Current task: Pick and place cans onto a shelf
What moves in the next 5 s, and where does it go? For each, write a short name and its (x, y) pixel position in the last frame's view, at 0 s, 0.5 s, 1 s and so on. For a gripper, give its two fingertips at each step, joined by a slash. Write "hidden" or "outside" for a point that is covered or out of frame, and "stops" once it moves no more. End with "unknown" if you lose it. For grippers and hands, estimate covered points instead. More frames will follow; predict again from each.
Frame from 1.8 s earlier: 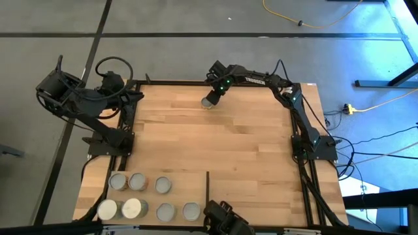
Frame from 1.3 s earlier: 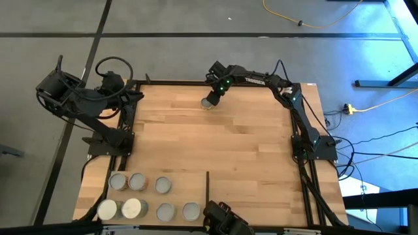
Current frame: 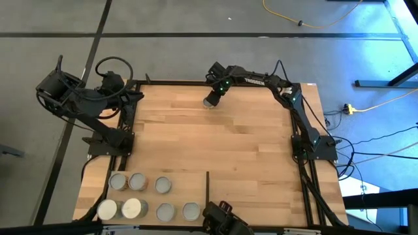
small can with grey lid: (208, 103) (212, 104) (215, 104) (214, 105) (212, 115) (210, 124) (215, 135) (219, 141) stops
robot's left gripper: (144, 94)/(145, 96) (144, 94)/(145, 96) (144, 94)/(145, 96) (144, 94)/(145, 96) (144, 94)/(145, 96) (144, 95)/(145, 97) (144, 99)/(145, 101) (144, 99)/(145, 101) (144, 99)/(145, 101) (144, 99)/(145, 101) (154, 109)/(154, 111)
robot's right gripper: (211, 99)/(212, 97) (213, 99)/(213, 99) (217, 99)/(217, 99) (217, 93)/(217, 93) (215, 100)/(215, 100) (210, 117)/(210, 117) (215, 128)/(215, 128) (218, 137)/(218, 137) (220, 137)/(220, 136) (222, 135)/(221, 133) (214, 127)/(213, 125)

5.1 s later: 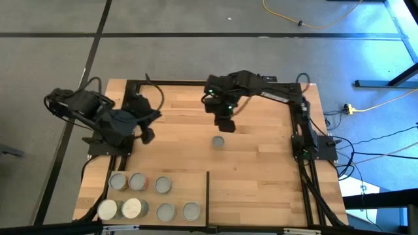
robot's left gripper: (160, 112)/(161, 114) (192, 125)/(192, 127) (208, 132)/(209, 133) (208, 138)/(208, 140) (202, 141)/(202, 142) (203, 134)/(203, 134) (207, 138)/(207, 140) (215, 142)/(214, 144) (215, 144)/(214, 146) stops
robot's right gripper: (216, 126)/(215, 124) (245, 117)/(244, 114) (267, 101)/(267, 98) (255, 130)/(254, 127) (233, 140)/(232, 138) (234, 139)/(233, 137) (238, 131)/(237, 128) (245, 125)/(245, 122) (249, 124)/(248, 121) stops

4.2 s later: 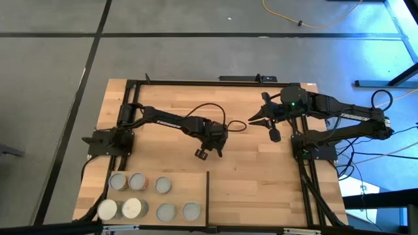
small can with grey lid: hidden hidden hidden hidden hidden (197, 172) hidden hidden hidden hidden (191, 186)
robot's left gripper: (215, 144)/(214, 146) (215, 146)/(214, 148) (215, 146)/(215, 146) (215, 138)/(215, 138) (208, 139)/(208, 139) (192, 170)/(192, 170) (193, 188)/(193, 188) (191, 194)/(191, 194) (192, 192)/(192, 194) (191, 189)/(191, 191) (181, 161)/(182, 163)

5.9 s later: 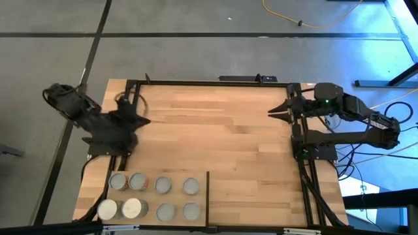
robot's left gripper: (152, 122)/(152, 122) (135, 109)/(135, 109) (131, 107)/(131, 107) (138, 122)/(138, 122) (148, 138)/(148, 138) (149, 144)/(149, 144) (151, 149)/(151, 149) (156, 154)/(156, 154) (157, 159)/(157, 159) (158, 156)/(158, 156) (160, 152)/(160, 152)
robot's right gripper: (268, 116)/(268, 113) (276, 111)/(276, 110) (284, 114)/(284, 114) (275, 118)/(275, 118) (267, 125)/(267, 125) (265, 127)/(265, 127) (264, 128)/(264, 128) (264, 129)/(264, 128) (262, 132)/(262, 132) (262, 129)/(262, 129) (262, 123)/(262, 123)

